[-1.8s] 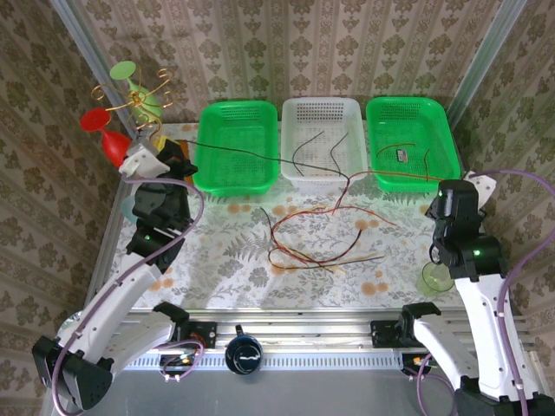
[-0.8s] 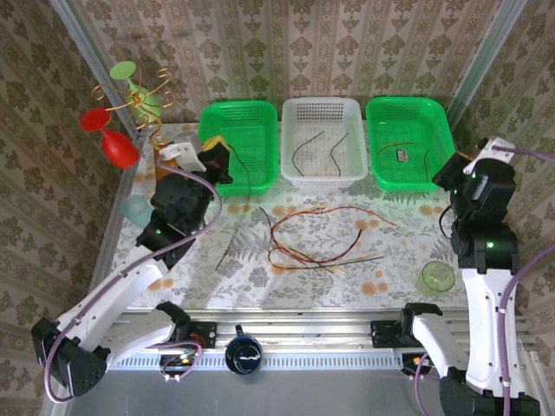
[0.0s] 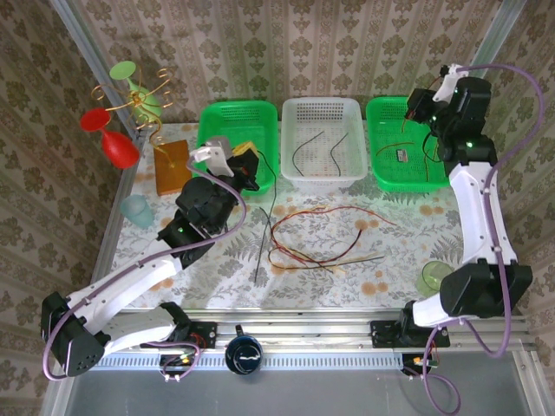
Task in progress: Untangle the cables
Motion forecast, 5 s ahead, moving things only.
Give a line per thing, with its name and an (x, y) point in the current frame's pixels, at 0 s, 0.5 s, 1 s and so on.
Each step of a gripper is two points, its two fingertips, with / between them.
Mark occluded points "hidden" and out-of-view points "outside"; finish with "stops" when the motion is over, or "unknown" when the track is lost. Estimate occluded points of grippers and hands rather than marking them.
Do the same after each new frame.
black cable: (267, 211) (268, 211) (270, 211) (268, 210) (272, 196) (299, 135) (300, 110) (303, 104) (310, 125) (318, 147) (319, 151)
red cable: (421, 114) (417, 137) (410, 158) (407, 156) stops
robot's left gripper: (251, 144)/(251, 144) (251, 145)/(251, 145) (255, 147)/(255, 147) (256, 149)/(256, 149) (257, 127)/(257, 127) (281, 60)/(281, 60) outside (297, 44)/(297, 44) (323, 138)/(323, 138) (307, 157)/(316, 159) (304, 126)/(321, 129)
robot's right gripper: (415, 92)/(416, 92) (416, 120)/(417, 120) (403, 158)/(404, 158) (389, 164)/(403, 170) (396, 141)/(421, 152) (394, 157)/(418, 169) (398, 159)/(422, 172) (406, 157)/(429, 172) (404, 162)/(427, 177) (402, 167)/(425, 182) (389, 181)/(411, 196)

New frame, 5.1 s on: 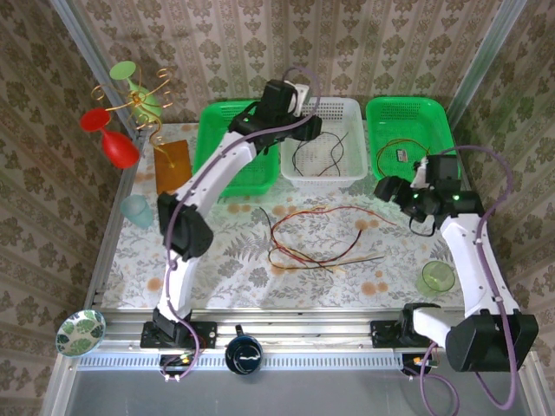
black cable: (308, 243) (308, 243) (308, 243) (308, 244) (308, 246) (306, 237) (305, 216) (305, 196) (308, 187) (309, 187) (307, 191)
red cable: (309, 237) (309, 237) (309, 237) (309, 239) (308, 241) (308, 235) (308, 219) (309, 204) (311, 195) (312, 193) (309, 198)
robot's left gripper: (300, 122)/(317, 126) (262, 175)/(279, 176) (231, 205)/(246, 201) (217, 210)/(232, 205) (214, 210)/(229, 204) (216, 214)/(231, 208) (223, 216)/(237, 211) (255, 200)/(268, 203) (270, 180)/(281, 192) (289, 165)/(298, 177) (297, 155)/(300, 158)
robot's right gripper: (379, 190)/(401, 204) (325, 223)/(346, 228) (295, 249)/(308, 240) (280, 252)/(285, 245) (283, 249)/(283, 249) (286, 234)/(286, 234) (299, 205)/(299, 205) (305, 192)/(305, 192) (313, 184)/(313, 184) stops

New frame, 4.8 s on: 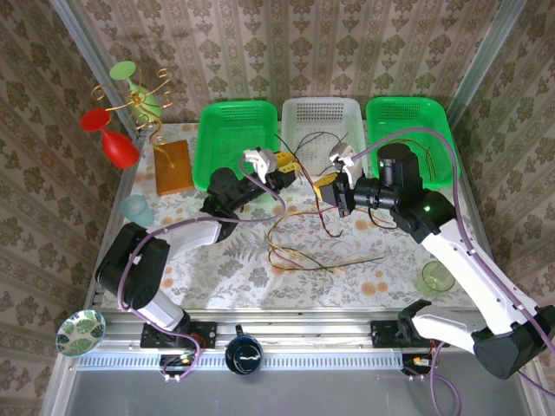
black cable: (310, 188) (302, 195) (294, 202) (309, 195) (330, 184) (351, 173) (393, 179) (440, 189) (464, 191) (407, 149) (372, 95)
red cable: (314, 195) (302, 202) (291, 210) (297, 203) (308, 193) (318, 182) (281, 178) (232, 175) (203, 177) (248, 193) (262, 195)
robot's left gripper: (294, 157)/(299, 163) (298, 157)/(298, 157) (296, 160)/(296, 160) (299, 164)/(299, 164) (301, 165)/(301, 165) (284, 159)/(284, 159) (246, 158)/(246, 158) (178, 167)/(178, 167) (184, 169)/(184, 169) (216, 172)/(216, 172) (228, 174)/(228, 174)
robot's right gripper: (315, 186)/(316, 185) (314, 188)/(318, 182) (312, 170)/(327, 163) (303, 151)/(318, 156) (302, 157)/(303, 158) (363, 141)/(364, 141) (416, 148)/(416, 149) (474, 166)/(475, 166) (485, 168)/(485, 169) (450, 90)/(451, 91) (419, 28)/(419, 28)

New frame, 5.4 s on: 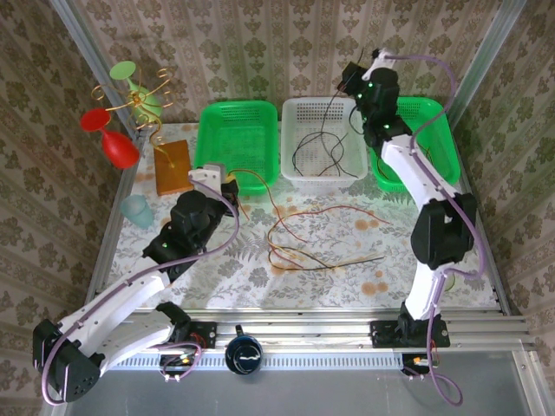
black cable: (335, 123) (326, 147) (321, 161) stops
red cable: (267, 203) (269, 204) (271, 204) (275, 206) (279, 207) (279, 208) (279, 208) (279, 208) (279, 208) (279, 208) (283, 204)
robot's left gripper: (232, 176)/(232, 176) (232, 178)/(232, 178) (234, 180)/(235, 180) (239, 182)/(239, 182) (242, 183)/(242, 183) (243, 183)/(243, 183) (243, 184)/(243, 184) (243, 183)/(243, 184) (243, 183)/(243, 183) (243, 184)/(243, 184) (247, 179)/(248, 179)
robot's right gripper: (352, 62)/(353, 62) (322, 138)/(323, 138) (311, 138)/(336, 143) (339, 114)/(370, 123) (349, 156)/(374, 163) (346, 156)/(369, 163) (343, 155)/(363, 162) (342, 154)/(366, 161) (342, 153)/(364, 160) (332, 152)/(354, 159) (322, 151)/(342, 154)

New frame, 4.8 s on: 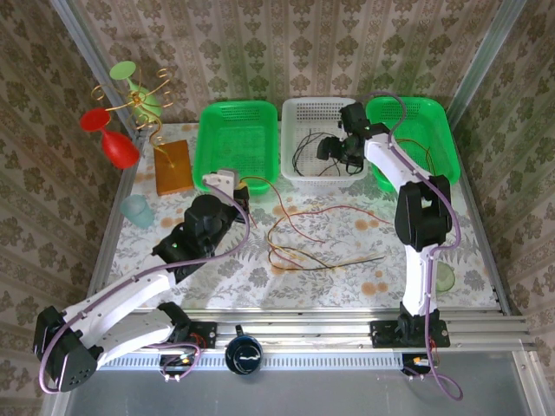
red cable: (279, 208) (289, 197) (296, 188) (316, 165) (365, 116) (403, 101) (412, 130) (409, 144) (408, 147) (408, 151) (410, 152)
robot's left gripper: (243, 183)/(243, 183) (260, 169)/(260, 169) (269, 169)/(269, 169) (257, 168)/(276, 173) (254, 168)/(277, 175) (254, 172)/(277, 178) (255, 174)/(278, 180) (257, 176)/(279, 182) (258, 181)/(280, 187) stops
robot's right gripper: (324, 154)/(346, 159) (322, 162)/(340, 152) (299, 194)/(308, 179) (307, 177)/(307, 177) (374, 127)/(375, 126) (413, 87)/(414, 87) (423, 129)/(424, 129) (409, 155)/(409, 155) (391, 163)/(402, 165) (394, 133)/(413, 138) (361, 148)/(372, 150)

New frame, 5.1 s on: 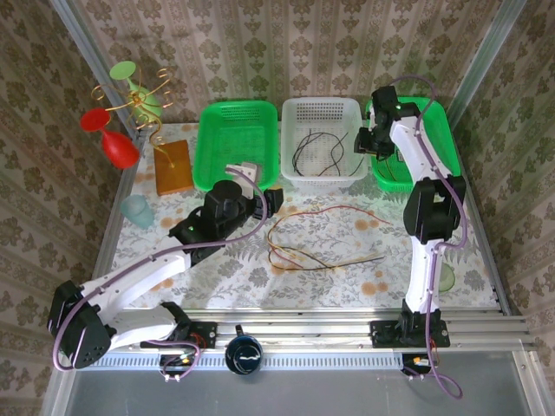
robot's left gripper: (257, 182)/(279, 188) (256, 182)/(278, 188) (256, 182)/(278, 188) (256, 182)/(278, 188) (257, 182)/(279, 188) (256, 184)/(278, 190) (256, 187)/(277, 193) (253, 209)/(274, 215) (261, 232)/(278, 234) (263, 237)/(278, 239) (272, 239)/(272, 239)
robot's right gripper: (360, 151)/(371, 152) (360, 152)/(368, 152) (363, 155)/(368, 155) (364, 156)/(364, 156) (349, 156)/(349, 156) (342, 166)/(348, 164) (347, 151)/(360, 149) (351, 210)/(365, 211) (343, 211)/(356, 215) (346, 212)/(360, 215) (351, 209)/(365, 212)

